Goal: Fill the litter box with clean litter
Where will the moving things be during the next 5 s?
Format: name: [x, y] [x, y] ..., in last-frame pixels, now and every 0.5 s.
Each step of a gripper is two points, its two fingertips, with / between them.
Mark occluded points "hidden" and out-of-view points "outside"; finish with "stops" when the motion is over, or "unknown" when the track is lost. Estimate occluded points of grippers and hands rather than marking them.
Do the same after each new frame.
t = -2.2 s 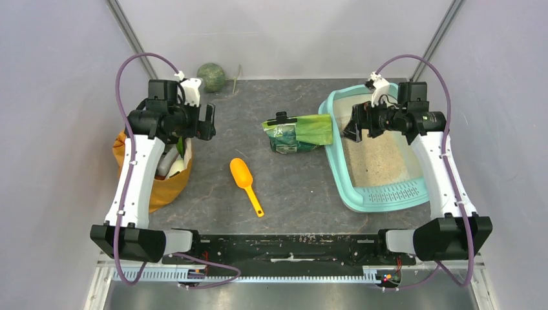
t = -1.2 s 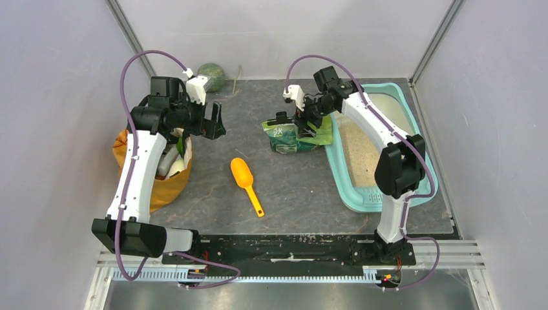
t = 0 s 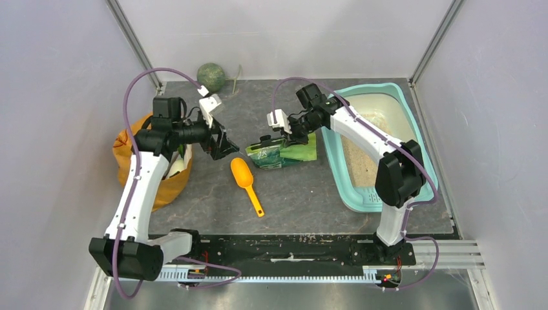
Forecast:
green litter bag: [282, 152] [282, 152] [282, 152] [282, 151] [283, 150] [283, 148] [282, 144] [280, 138] [275, 132] stops
black bag clip: [266, 142] [266, 141] [267, 140] [263, 141] [236, 142] [218, 155] [222, 149] [230, 155] stops
robot's left gripper: [227, 131]/[239, 147] [258, 133]/[263, 149] [266, 133]/[268, 142] [267, 138]/[267, 138] [236, 137]/[236, 137] [221, 141]/[221, 141] [223, 141]/[226, 143] [221, 127]/[240, 134] [249, 143]/[259, 138] [266, 143]/[273, 134] [279, 138]/[281, 135]
robot's right gripper: [284, 145]/[284, 145] [284, 144]/[284, 144] [284, 144]/[284, 144] [284, 143]/[284, 143] [286, 142]/[286, 142] [287, 141]/[287, 141] [286, 138]/[286, 138] [280, 131]/[280, 131] [276, 123]/[276, 123] stops

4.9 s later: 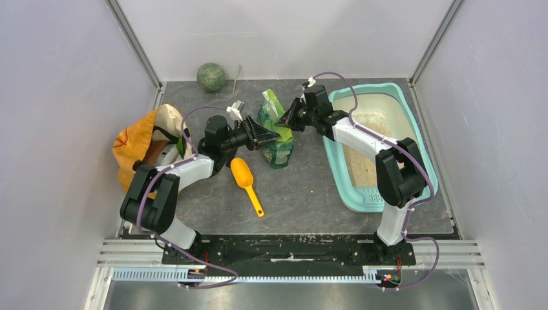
robot's left gripper: [278, 138]/[279, 135] [280, 137]/[281, 133] [276, 133]/[276, 133] [267, 123]/[267, 123] [264, 120]/[264, 120] [265, 117]/[265, 117] [268, 118]/[268, 118] [267, 121]/[267, 121] [267, 121]/[267, 121] [265, 118]/[265, 118] [260, 117]/[260, 117]
robot's right gripper: [276, 123]/[276, 123] [276, 123]/[276, 123] [276, 93]/[287, 98] [297, 82]/[306, 86] [304, 82]/[315, 85] [310, 88]/[321, 90] [311, 98]/[322, 95] [299, 113]/[307, 104] [303, 121]/[309, 113] [307, 122]/[307, 122] [305, 131]/[305, 131]

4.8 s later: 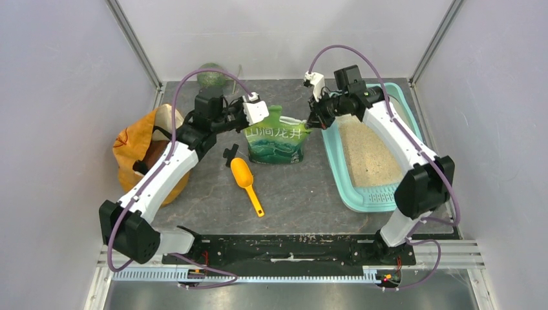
robot's left gripper: [259, 111]/[259, 111] [263, 110]/[267, 131] [268, 114]/[267, 126] [263, 124]/[263, 124] [264, 117]/[264, 117] [265, 117]/[265, 117] [265, 118]/[265, 118] [265, 118]/[265, 118] [267, 121]/[267, 121] [269, 128]/[269, 128] [274, 130]/[274, 130]
robot's right gripper: [306, 126]/[306, 126] [305, 128]/[305, 128] [304, 129]/[304, 129] [299, 129]/[304, 122] [292, 117]/[297, 110] [295, 124]/[299, 116] [293, 121]/[297, 114] [294, 122]/[299, 114] [287, 130]/[293, 124] [285, 131]/[285, 131] [283, 129]/[283, 129]

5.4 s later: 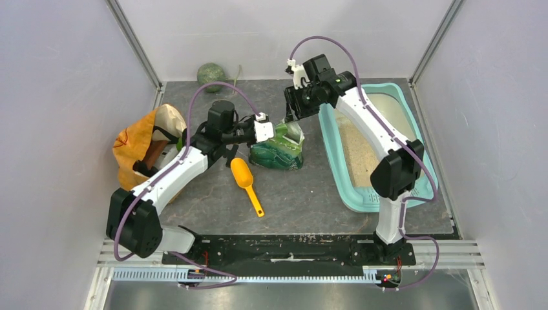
green litter bag: [277, 146] [277, 146] [277, 143] [278, 142] [282, 141] [283, 143] [283, 141] [282, 138] stops
robot's left gripper: [276, 131]/[276, 131] [276, 131]/[276, 131] [275, 129]/[275, 129] [280, 128]/[280, 128] [279, 120]/[279, 120] [279, 128]/[280, 138] [261, 107]/[268, 129] [224, 123]/[236, 140] [226, 151]/[236, 161] [227, 155]/[237, 161] [233, 164]/[240, 167]
robot's right gripper: [286, 122]/[296, 118] [299, 135]/[304, 134] [292, 123]/[292, 123] [288, 127]/[288, 127] [291, 120]/[291, 120] [291, 127]/[292, 127] [291, 122]/[300, 122] [292, 119]/[309, 119] [294, 115]/[314, 114] [295, 114]/[315, 112] [298, 111]/[318, 108]

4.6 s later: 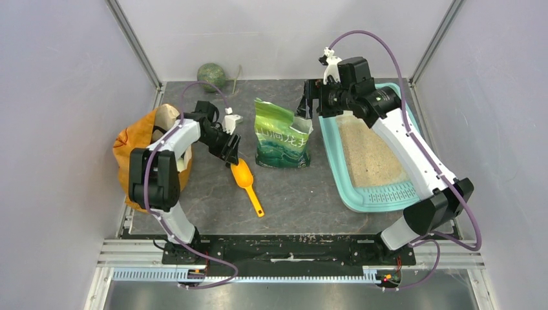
orange plastic scoop: [246, 183] [248, 186] [241, 188] [260, 125] [279, 44] [285, 26] [287, 30] [288, 33] [289, 35] [289, 38] [291, 41]
robot's left gripper: [229, 158]/[238, 163] [236, 166]/[240, 168] [233, 166]/[233, 166] [231, 99]/[231, 99] [249, 30]/[249, 30] [257, 22]/[257, 22] [263, 34]/[263, 34] [262, 32]/[262, 32] [263, 36]/[263, 36] stops
robot's right gripper: [296, 113]/[316, 110] [300, 111]/[320, 107] [318, 106]/[339, 103] [328, 97]/[345, 91] [329, 53]/[342, 52] [311, 37]/[322, 38] [306, 33]/[314, 35] [306, 38]/[311, 40] [306, 39]/[311, 41] [307, 43]/[310, 44] [307, 45]/[311, 47]

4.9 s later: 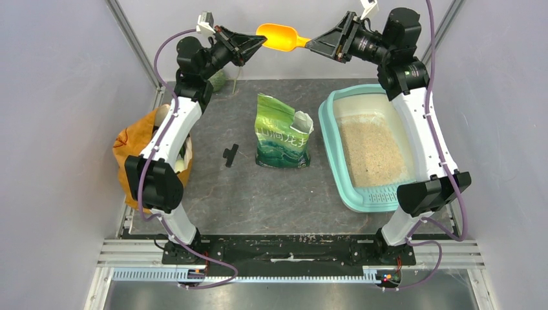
green litter bag: [283, 134] [283, 134] [283, 134] [283, 134] [283, 134] [283, 134] [283, 136] [283, 139] [284, 140] [286, 140] [294, 140]
orange plastic scoop: [289, 39] [295, 45] [320, 84] [327, 114] [326, 114] [324, 113] [321, 116] [318, 119] [313, 127] [310, 136] [317, 137]
robot's left gripper: [266, 38]/[266, 38] [265, 47]/[266, 35] [233, 83]/[243, 90] [250, 108]/[258, 122] [262, 105]/[268, 121] [264, 105]/[268, 118] [268, 122]/[268, 124] [270, 126]/[270, 126] [274, 128]/[274, 128] [281, 125]/[281, 125] [295, 124]/[295, 124]
robot's right gripper: [306, 44]/[311, 47] [310, 48]/[312, 49] [341, 85]/[343, 86] [342, 114]/[346, 115] [336, 108]/[340, 109] [335, 109]/[340, 110] [328, 112]/[333, 112] [327, 115]/[332, 115] [317, 122]/[321, 122] [318, 129]/[323, 129] [320, 133]/[325, 132]

